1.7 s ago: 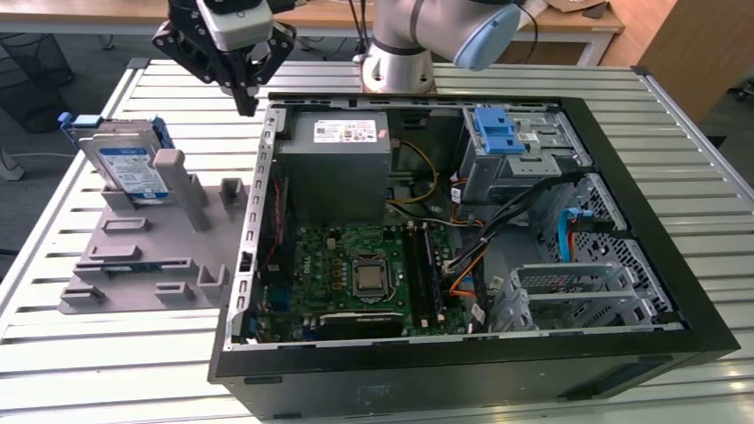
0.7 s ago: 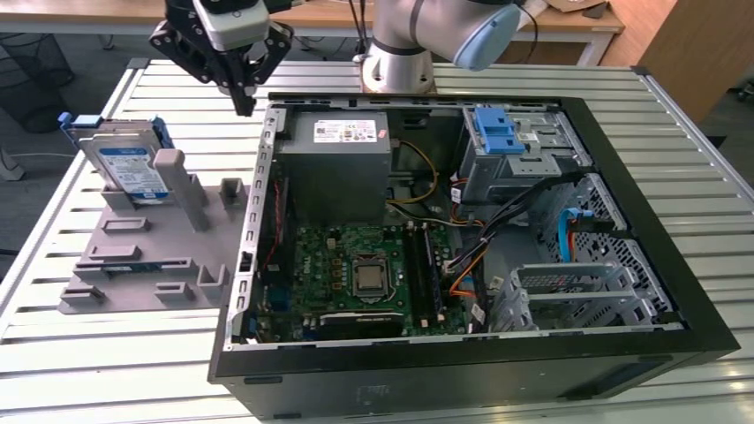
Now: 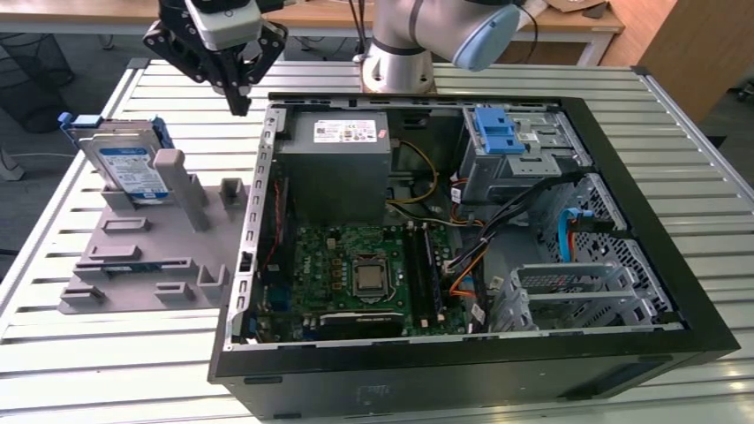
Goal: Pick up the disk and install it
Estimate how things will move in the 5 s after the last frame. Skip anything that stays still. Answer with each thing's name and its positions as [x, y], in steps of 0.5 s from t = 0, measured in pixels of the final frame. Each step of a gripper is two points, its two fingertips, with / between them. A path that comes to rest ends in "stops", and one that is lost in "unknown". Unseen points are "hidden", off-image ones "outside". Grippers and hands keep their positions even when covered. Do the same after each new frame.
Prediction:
black robot gripper: [236, 114]/[244, 114] [234, 114]/[242, 114] [232, 114]/[240, 114] [229, 114]/[237, 114] [227, 114]/[235, 114] [227, 114]/[235, 114] [226, 114]/[234, 114] [225, 114]/[233, 114] [218, 113]/[227, 113] [211, 111]/[219, 111] [210, 110]/[218, 110]

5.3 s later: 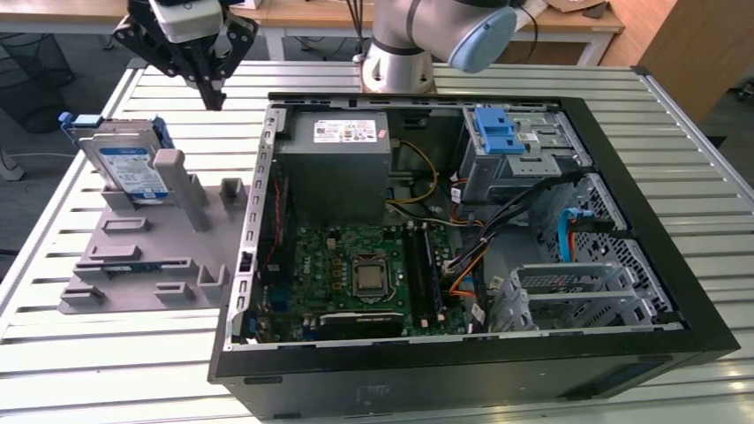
black robot gripper: [210, 110]/[218, 110] [209, 110]/[217, 110] [208, 110]/[216, 110] [207, 110]/[216, 110] [207, 110]/[215, 110] [205, 110]/[213, 110] [202, 110]/[210, 110] [198, 110]/[207, 110] [194, 109]/[202, 109] [190, 108]/[198, 108] [186, 108]/[195, 108]

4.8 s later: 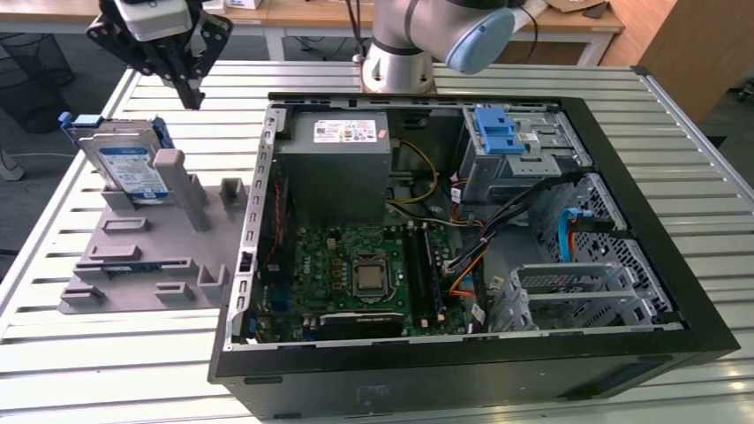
black robot gripper: [187, 108]/[196, 108] [185, 108]/[193, 108] [182, 108]/[190, 108] [178, 107]/[186, 107] [174, 107]/[183, 107] [171, 106]/[180, 106] [168, 106]/[177, 106] [165, 105]/[173, 105] [162, 105]/[170, 105] stops

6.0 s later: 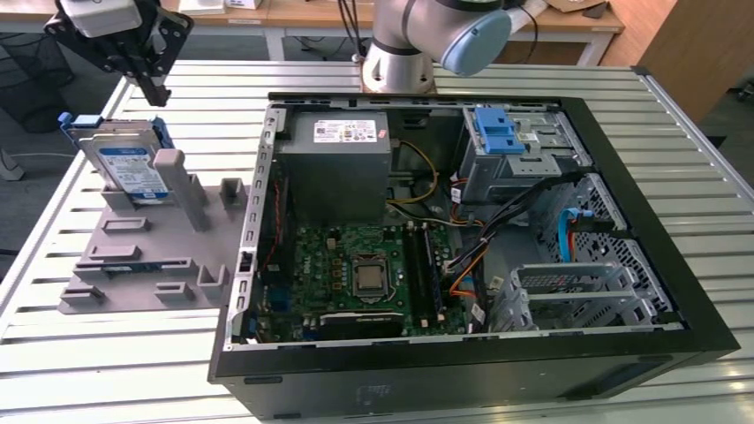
black robot gripper: [153, 105]/[161, 105] [150, 105]/[158, 105] [148, 105]/[157, 105] [146, 105]/[154, 105] [143, 105]/[151, 105] [143, 105]/[151, 105] [143, 105]/[151, 105] [137, 104]/[145, 104] [131, 103]/[139, 103] [124, 102]/[132, 102] [110, 101]/[118, 101]

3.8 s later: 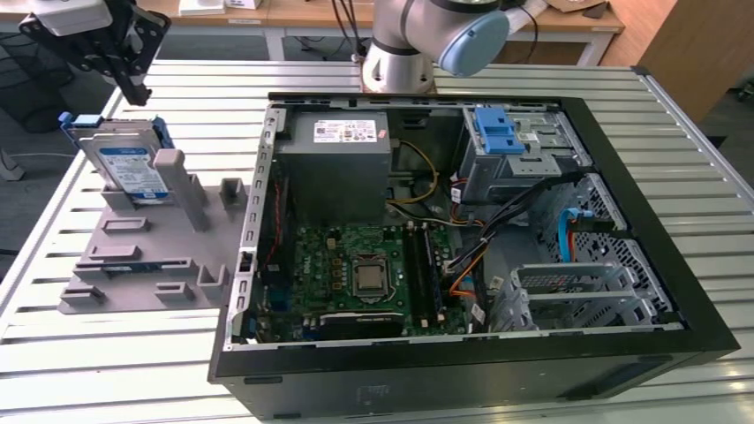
black robot gripper: [133, 104]/[141, 104] [127, 102]/[135, 102] [116, 101]/[124, 101] [98, 101]/[107, 101] [81, 100]/[89, 100] [73, 100]/[81, 100] stops

